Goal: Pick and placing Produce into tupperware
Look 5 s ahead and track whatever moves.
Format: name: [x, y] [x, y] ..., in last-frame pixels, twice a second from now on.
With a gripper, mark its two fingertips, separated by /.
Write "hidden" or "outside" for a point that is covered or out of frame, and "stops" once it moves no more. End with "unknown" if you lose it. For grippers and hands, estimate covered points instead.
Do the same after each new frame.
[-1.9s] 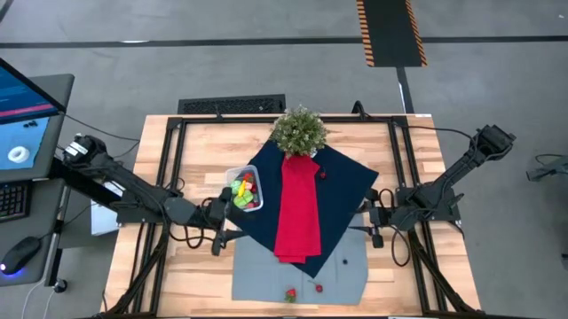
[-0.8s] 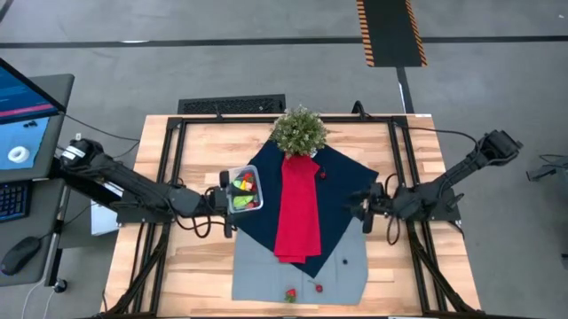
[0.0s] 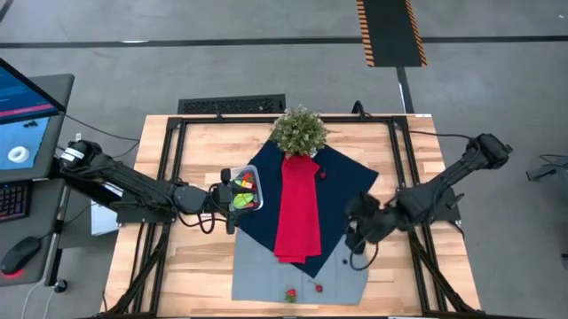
robot's right gripper: [339, 232]/[343, 221] [343, 262]/[350, 252] [343, 268]/[348, 261] [340, 264]/[345, 257] [340, 268]/[345, 262] [341, 268]/[344, 264] [340, 270]/[343, 267] [343, 266]/[345, 264] [333, 259]/[333, 259] [324, 268]/[328, 261] [325, 269]/[331, 260]

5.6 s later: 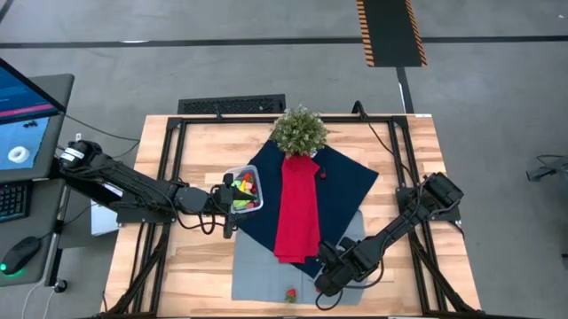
robot's left gripper: [257, 199]/[257, 213] [257, 199]/[257, 213] [257, 199]/[257, 213] [257, 199]/[257, 213] [257, 198]/[258, 213] [250, 201]/[250, 216] [223, 186]/[222, 202] [216, 178]/[217, 192] stops
robot's right gripper: [325, 270]/[328, 265] [322, 271]/[324, 268] [326, 270]/[328, 267] [323, 261]/[325, 258] [293, 241]/[294, 238] [269, 212]/[270, 209] [256, 204]/[257, 201] [248, 201]/[249, 198] [241, 201]/[246, 190] [244, 200]/[250, 188] [267, 203]/[273, 190]

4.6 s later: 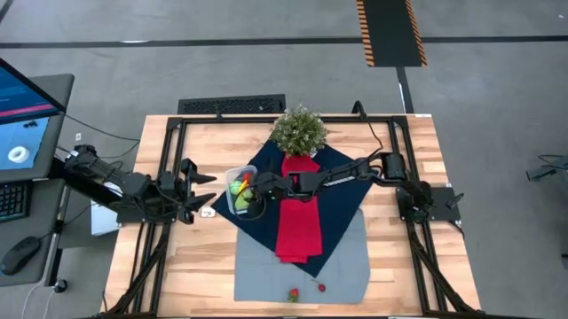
robot's right gripper: [246, 200]/[251, 188] [274, 211]/[280, 197] [303, 263]/[309, 248] [313, 277]/[320, 264] [317, 283]/[322, 272] [316, 283]/[320, 275] [316, 287]/[320, 279] [316, 287]/[319, 280] [315, 287]/[319, 281] [316, 287]/[318, 282] [315, 291]/[317, 287]

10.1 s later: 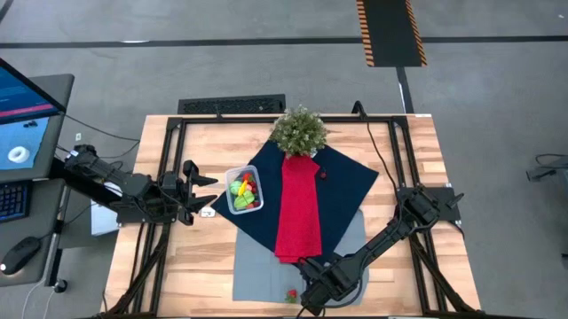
robot's left gripper: [218, 181]/[218, 195] [218, 181]/[218, 195] [218, 181]/[218, 195] [218, 181]/[218, 195] [218, 181]/[218, 195] [218, 181]/[218, 195] [218, 181]/[217, 195] [221, 191]/[219, 206] [225, 174]/[228, 187] [239, 192]/[238, 205] [243, 185]/[244, 197]
robot's right gripper: [317, 288]/[320, 282] [318, 285]/[318, 284] [315, 278]/[315, 278] [296, 258]/[296, 258] [263, 216]/[263, 216] [246, 189]/[246, 189] [247, 201]/[251, 191] [269, 233]/[273, 221] [301, 233]/[305, 225] [301, 219]/[304, 213] [303, 195]/[306, 189]

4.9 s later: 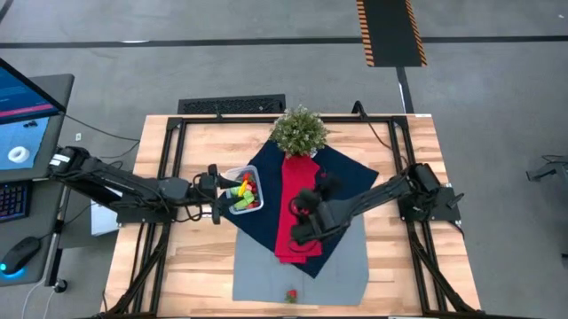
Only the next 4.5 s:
robot's right gripper: [312, 189]/[316, 183] [290, 207]/[292, 201] [316, 167]/[320, 163] [318, 171]/[323, 169] [319, 178]/[327, 174] [318, 178]/[326, 173] [315, 180]/[322, 175] [316, 182]/[321, 178] [321, 185]/[326, 182] [323, 186]/[325, 185]

